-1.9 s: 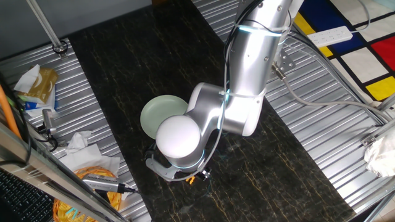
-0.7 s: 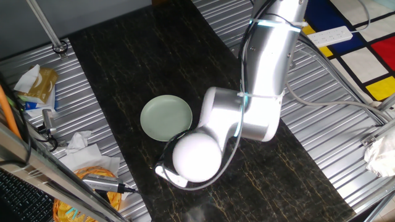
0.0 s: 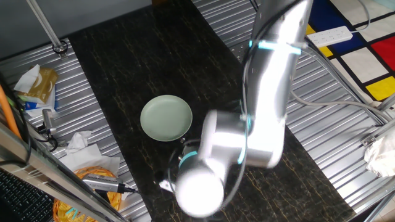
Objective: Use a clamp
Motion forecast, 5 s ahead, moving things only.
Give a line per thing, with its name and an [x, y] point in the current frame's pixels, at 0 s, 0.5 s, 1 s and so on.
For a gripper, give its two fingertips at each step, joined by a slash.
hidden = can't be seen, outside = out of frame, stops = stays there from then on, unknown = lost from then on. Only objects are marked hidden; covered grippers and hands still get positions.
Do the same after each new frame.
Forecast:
orange clothespin: hidden [199, 121] [201, 119] [200, 113] [199, 109] stops
gripper: [200, 139]/[197, 138] [202, 125]/[199, 125] [203, 116]/[200, 115] [202, 112]/[199, 111] [198, 105]/[196, 105] stops

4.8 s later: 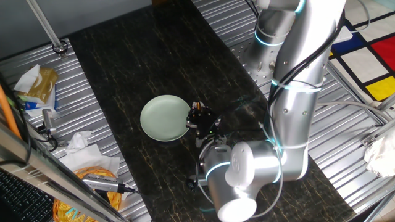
orange clothespin: [199, 107] [199, 106] [199, 105] [199, 104] [197, 100] [194, 96] [191, 91] [189, 87] [188, 85] [186, 82] [181, 83]
gripper: [198, 104]/[195, 104] [198, 103]/[195, 103] [199, 103]/[196, 103] [199, 101]/[196, 102] [196, 95]/[193, 95] [194, 91]/[191, 92] [192, 88]/[189, 88] [187, 83]/[185, 84] [186, 81]/[184, 82] [185, 80]/[182, 81] [177, 80]/[174, 81]

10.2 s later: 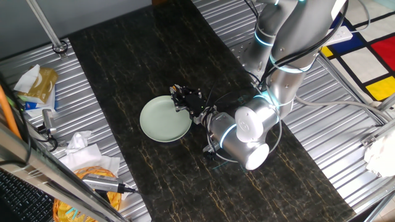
pale green plate: [165, 118] [165, 119] [165, 119] [164, 119] [162, 118] [160, 116] stops
gripper: [174, 88]/[172, 89] [174, 88]/[172, 90] [174, 89]/[171, 90] [174, 89]/[171, 90] [174, 89]/[171, 90] [174, 89]/[171, 91] [176, 88]/[169, 92] [177, 87]/[169, 91] [179, 83]/[171, 88] [182, 81]/[173, 84] [186, 80]/[178, 81]

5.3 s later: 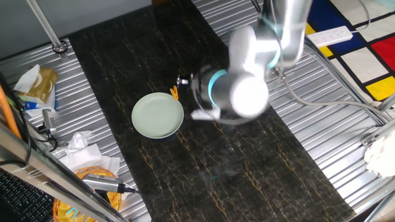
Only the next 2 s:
gripper: [184, 80]/[184, 80] [187, 81]/[187, 81] [188, 86]/[188, 86] [188, 91]/[188, 91] [186, 92]/[186, 92]

